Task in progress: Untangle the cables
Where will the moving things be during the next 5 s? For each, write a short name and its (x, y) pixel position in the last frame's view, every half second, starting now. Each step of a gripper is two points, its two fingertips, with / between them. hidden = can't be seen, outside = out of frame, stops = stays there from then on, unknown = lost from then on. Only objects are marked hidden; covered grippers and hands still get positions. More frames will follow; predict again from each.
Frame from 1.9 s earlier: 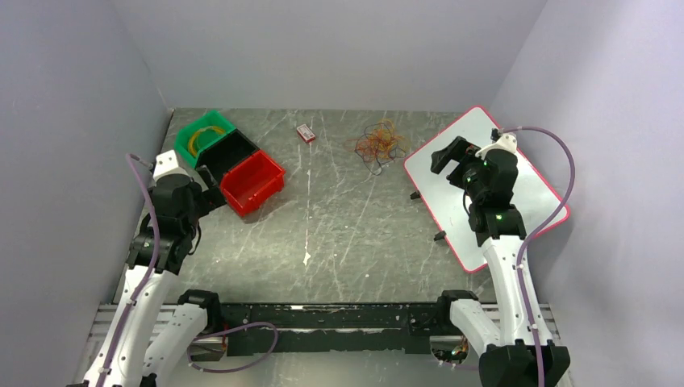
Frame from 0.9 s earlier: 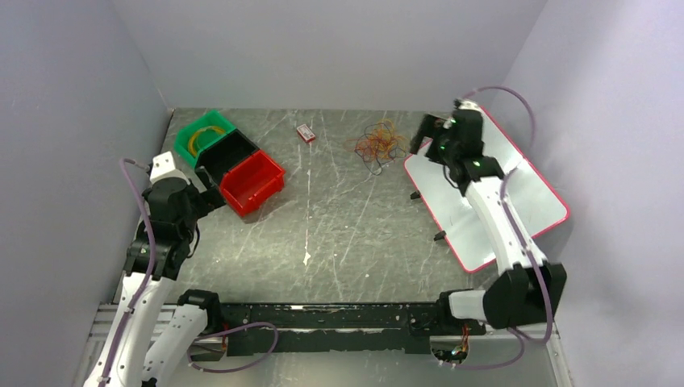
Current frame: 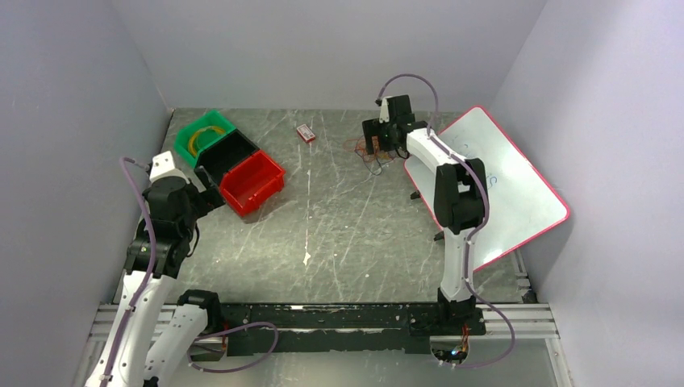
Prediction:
tangle of orange, yellow and dark cables: (379, 144) (379, 144) (378, 146) (361, 160) (347, 199) (344, 219) (343, 232) stops
thin purple cable: (374, 151) (374, 151) (373, 152) (360, 164) (349, 205) (347, 224) (346, 234) stops
thin orange cable: (377, 142) (377, 142) (375, 144) (356, 158) (342, 195) (339, 214) (340, 226) stops
red bin: (252, 183) (252, 183) (252, 183) (252, 183) (252, 183) (252, 183) (252, 183) (252, 183) (254, 182) (261, 179) (276, 162)
robot's left gripper: (183, 199)/(214, 186) (180, 198)/(211, 184) (180, 198)/(211, 184) (181, 198)/(211, 184) (181, 198)/(211, 184) (181, 198)/(211, 184) (183, 197)/(215, 182) (210, 182)/(240, 176) (255, 180)/(282, 181) (286, 164)/(312, 168) (291, 126)/(315, 127)
robot's right gripper: (367, 150)/(391, 145) (365, 148)/(389, 143) (371, 147)/(376, 146) (358, 156)/(358, 156) (337, 196)/(338, 196) (343, 217)/(353, 212) (349, 215)/(366, 208) (351, 224)/(368, 217) (354, 232)/(371, 225) (356, 232)/(372, 225) (360, 233)/(377, 227)

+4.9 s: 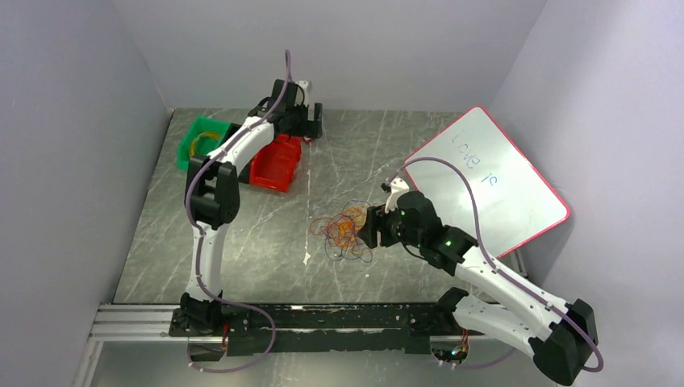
thin purple cable: (346, 235) (346, 235) (346, 235) (346, 235) (346, 235) (346, 235) (347, 233) (349, 225) (349, 208) (347, 191) (346, 181)
robot's left gripper: (297, 131)/(321, 134) (264, 112)/(292, 112) (241, 167)/(270, 167) (238, 188)/(266, 186) (237, 188)/(266, 187) (236, 189)/(265, 189) (236, 189)/(265, 190) (236, 190)/(265, 191) (248, 182)/(274, 186) (293, 171)/(312, 184) (332, 180)/(351, 198)
robot's right gripper: (358, 233)/(375, 227) (371, 222)/(390, 220) (375, 215)/(390, 216) (369, 209)/(379, 209) (369, 207)/(376, 208) (368, 211)/(373, 212) (371, 213)/(371, 213) (372, 200)/(372, 200) (365, 177)/(365, 177) (361, 158)/(361, 158) (359, 152)/(359, 152)

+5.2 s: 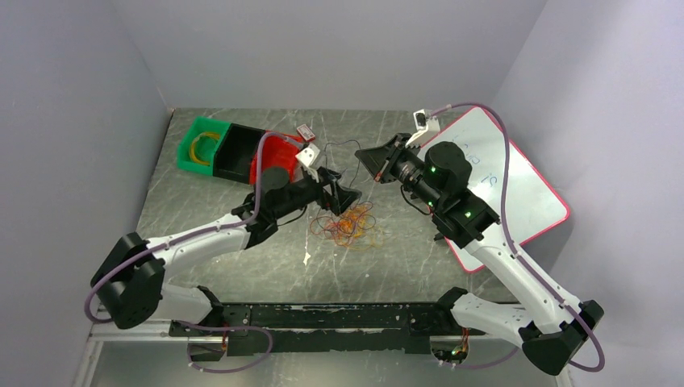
thin purple cable: (345, 177) (344, 160) (356, 135) (382, 116) (421, 102) (464, 88) (504, 100) (571, 86) (537, 80) (467, 77) (408, 84)
robot's left gripper: (342, 175)/(361, 192) (357, 185)/(372, 198) (356, 209)/(370, 221) (354, 224)/(366, 234) (352, 230)/(364, 240) (352, 233)/(364, 242) (352, 234)/(364, 243) (350, 235)/(362, 244) (347, 231)/(362, 241) (344, 195)/(363, 210) (330, 157)/(352, 177)
robot's right gripper: (357, 152)/(357, 152) (357, 143)/(357, 143) (373, 108)/(373, 108) (406, 78)/(406, 78) (461, 49)/(461, 49) (540, 20)/(540, 20) (621, 5)/(621, 5) outside outside outside (444, 14)/(444, 14)

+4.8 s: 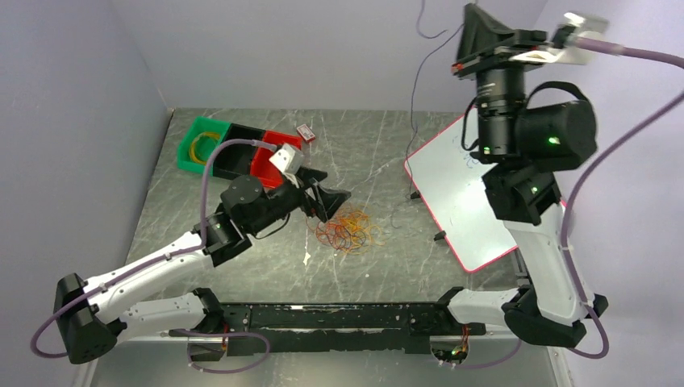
thin purple cable: (418, 90) (388, 71) (377, 79) (362, 99) (335, 124) (304, 126) (269, 108) (271, 107) (265, 108) (261, 107) (262, 113)
robot's left gripper: (328, 173)/(350, 192) (348, 157)/(370, 177) (355, 145)/(364, 152) (348, 148)/(349, 149) (309, 118)/(310, 118) (282, 106)/(282, 106) (264, 91)/(264, 91) (262, 84)/(262, 84) (261, 86)/(262, 86) (254, 86)/(255, 87) (255, 92)/(256, 92)
robot's right gripper: (471, 4)/(471, 4) (425, 17)/(425, 17) (416, 27)/(416, 27) (417, 44)/(417, 44) (380, 101)/(380, 101) (341, 144)/(341, 144) (329, 151)/(338, 149) (342, 177)/(352, 175) (349, 186)/(359, 184) (351, 192)/(360, 191) (351, 193)/(360, 191)

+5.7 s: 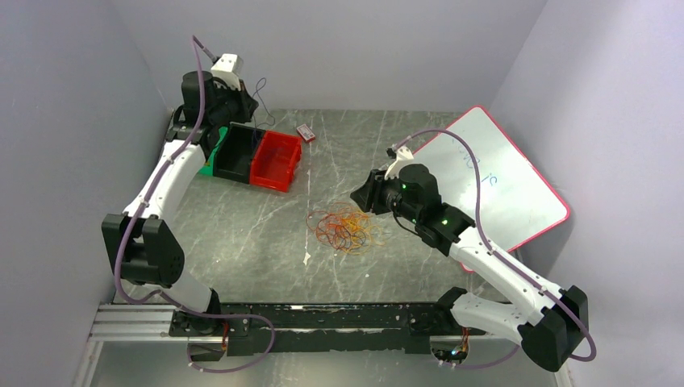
thin purple cable: (263, 123) (267, 138) (272, 154) (275, 163) stops
robot's left gripper: (256, 103)/(257, 103) (264, 118)/(264, 118) (268, 135)/(268, 135) (274, 149)/(274, 149) (276, 164)/(276, 164) (272, 164)/(277, 164) (266, 148)/(276, 149) (256, 139)/(268, 139) (248, 169)/(263, 169) (254, 189)/(268, 189) (254, 190)/(267, 190)
robot's right gripper: (352, 195)/(362, 193) (352, 195)/(362, 194) (354, 196)/(364, 194) (355, 198)/(365, 196) (356, 199)/(366, 197) (356, 199)/(366, 197) (356, 199)/(366, 198) (354, 201)/(364, 199) (353, 212)/(364, 211) (337, 214)/(348, 214) (333, 211)/(342, 213)

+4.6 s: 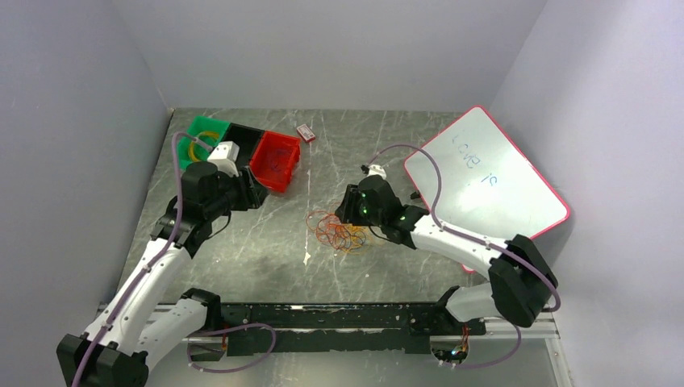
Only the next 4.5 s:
thin orange cable: (340, 222) (340, 222) (340, 222) (340, 215) (339, 197) (339, 190) (340, 186) (341, 183) stops
robot's left gripper: (254, 189)/(268, 189) (254, 190)/(268, 190) (256, 193)/(269, 193) (266, 190)/(281, 192) (292, 180)/(304, 189) (321, 177)/(333, 189) (341, 189)/(351, 198) (351, 192)/(358, 197) (356, 196)/(359, 199) (348, 191)/(349, 192)
robot's right gripper: (336, 212)/(347, 213) (333, 211)/(342, 213) (337, 210)/(338, 210) (338, 192)/(338, 192) (332, 157)/(332, 157) (331, 142)/(331, 142) (335, 136)/(335, 136) (337, 135)/(337, 135) (340, 135)/(340, 135) (369, 137)/(369, 138)

